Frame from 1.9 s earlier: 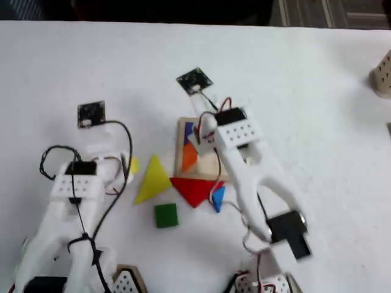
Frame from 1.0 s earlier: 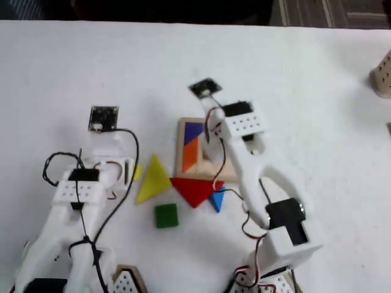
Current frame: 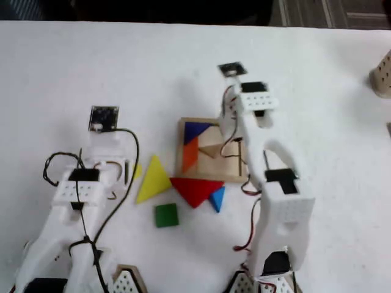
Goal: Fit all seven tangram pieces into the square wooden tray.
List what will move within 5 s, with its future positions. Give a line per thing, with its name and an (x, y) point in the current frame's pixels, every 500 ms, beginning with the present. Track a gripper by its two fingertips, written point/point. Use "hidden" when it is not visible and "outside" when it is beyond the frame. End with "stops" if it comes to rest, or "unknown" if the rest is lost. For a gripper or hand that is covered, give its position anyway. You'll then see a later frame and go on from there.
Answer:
small brown triangle: (210, 151) (210, 151) (210, 153) (211, 152) (211, 152) hidden hidden hidden hidden hidden (200, 142)
left gripper: (116, 178)/(132, 173) (116, 178)/(132, 173) (116, 178)/(132, 173) (116, 178)/(132, 173) (131, 169)/(145, 167) (199, 167)/(211, 168) (214, 166)/(224, 170) (202, 153)/(210, 157) (195, 150)/(204, 154) (176, 149)/(186, 151) (140, 146)/(151, 146)
right gripper: (228, 142)/(239, 140) (221, 150)/(233, 147) (214, 143)/(226, 140) (223, 157)/(235, 154) (260, 157)/(271, 158) (270, 163)/(281, 166) (270, 163)/(281, 166) (270, 163)/(281, 166) (269, 162)/(280, 165) (263, 162)/(274, 164) (248, 160)/(259, 160)

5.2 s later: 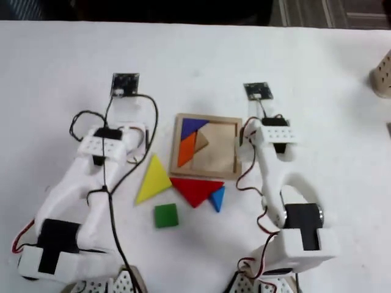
green square: (166, 215) (166, 215) hidden hidden hidden hidden hidden hidden hidden (213, 133) (213, 133)
left gripper: (125, 145)/(137, 144) (89, 138)/(100, 134) (50, 129)/(59, 119) (52, 128)/(60, 116) (52, 128)/(60, 116) (52, 128)/(60, 116) (53, 128)/(62, 116) (55, 128)/(64, 116) (57, 128)/(66, 115) (57, 128)/(67, 115) (89, 127)/(99, 120)
right gripper: (243, 159)/(254, 159) (201, 209)/(214, 199) (175, 240)/(184, 220) (167, 231)/(173, 206) (166, 228)/(171, 205) (155, 231)/(162, 209) (166, 207)/(177, 188) (183, 176)/(198, 161) (201, 145)/(219, 134) (203, 137)/(228, 125) (246, 148)/(267, 146)

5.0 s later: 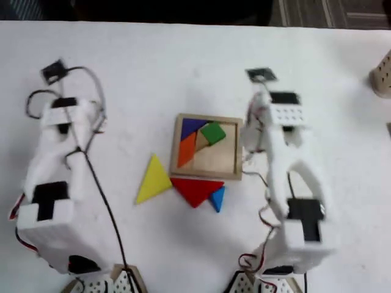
left gripper: (89, 127)/(99, 120) (188, 134)/(199, 136) (196, 132)/(207, 134) (204, 130)/(214, 133) (202, 127)/(211, 130) (177, 120)/(188, 122) (110, 156)/(122, 156) (93, 165)/(105, 162) (91, 167)/(103, 164) stops
right gripper: (246, 148)/(267, 146) (266, 197)/(284, 198) (266, 197)/(284, 199) (265, 198)/(283, 199) (261, 200)/(279, 200) (261, 200)/(279, 200) (252, 204)/(269, 200) (227, 216)/(244, 208) (207, 225)/(224, 213) (209, 216)/(226, 204) (214, 208)/(232, 198)

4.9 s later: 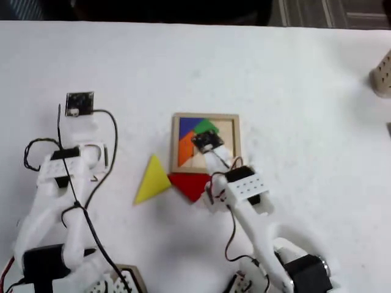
square wooden tray: (206, 145) (206, 144) (206, 144) (206, 144) (205, 143) (204, 140) (203, 137) stops
purple triangle: (188, 126) (188, 126) (188, 126) (188, 126) (187, 125) (185, 123) (183, 121) stops
green square: (206, 130) (206, 130) (206, 130) (206, 130) (205, 128) (203, 125) (202, 123) stops
right gripper: (213, 209)/(230, 198) (222, 203)/(240, 195) (231, 197)/(249, 191) (227, 195)/(244, 185) (222, 192)/(239, 180) (222, 191)/(239, 178) (223, 192)/(238, 178) (224, 192)/(238, 178) (225, 192)/(238, 179) (226, 192)/(238, 180) (228, 186)/(239, 175)

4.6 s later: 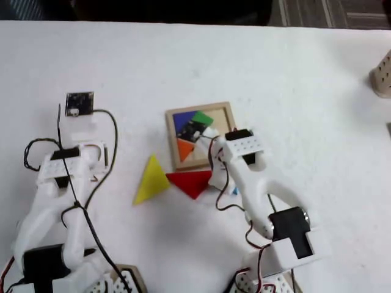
square wooden tray: (202, 136) (202, 136) (202, 136) (202, 136) (202, 136) (203, 136) (203, 136) (204, 136) (206, 140) (207, 155) (208, 183)
purple triangle: (182, 120) (182, 120) (182, 120) (182, 120) (182, 120) (182, 120) (182, 120) (183, 120) (185, 123) (188, 137) (188, 163)
orange parallelogram: (185, 144) (185, 144) (185, 144) (185, 144) (185, 144) (185, 144) (185, 144) (185, 144) (186, 147) (186, 161) (186, 189)
small brown triangle: hidden hidden (196, 137) (196, 137) (196, 137) (196, 137) (196, 137) (197, 137) (198, 140) (199, 156) (200, 183)
green square: (200, 122) (200, 122) (200, 122) (200, 122) (200, 122) (200, 122) (200, 122) (202, 122) (204, 126) (206, 142) (208, 168)
small blue triangle: (233, 186) (234, 179) (235, 172) hidden (217, 117) (209, 110) (211, 110) (212, 111) (214, 115) (217, 131) (219, 157)
large red triangle: (193, 182) (193, 182) (193, 182) (193, 182) (193, 182) (193, 182) (193, 182) (193, 182) (193, 184) (193, 198) (195, 228)
right gripper: (227, 192)/(238, 181) (228, 185)/(240, 174) (229, 177)/(241, 167) (225, 148)/(238, 142) (209, 115)/(224, 115) (208, 105)/(224, 106) (221, 101)/(239, 103) (226, 125)/(238, 125) (229, 134)/(240, 133) (232, 155)/(243, 153) (234, 188)/(245, 185)

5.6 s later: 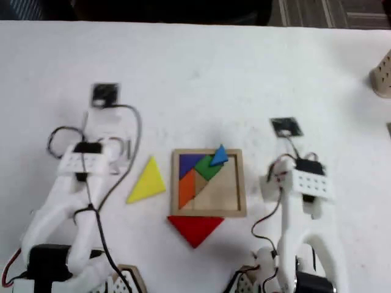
small blue triangle: (219, 157) (219, 157) (219, 159) (220, 167) hidden hidden hidden hidden hidden hidden (224, 156)
left gripper: (109, 164)/(122, 163) (161, 155)/(172, 156) (205, 149)/(215, 152) (215, 156)/(226, 160) (210, 169)/(221, 172) (213, 186)/(223, 190) (210, 181)/(219, 185) (206, 174)/(216, 178) (205, 170)/(215, 175) (203, 165)/(214, 169) (200, 158)/(212, 162)
right gripper: (264, 198)/(275, 200) (272, 205)/(283, 208) (279, 211)/(289, 214) (277, 212)/(287, 215) (276, 212)/(287, 215) stops

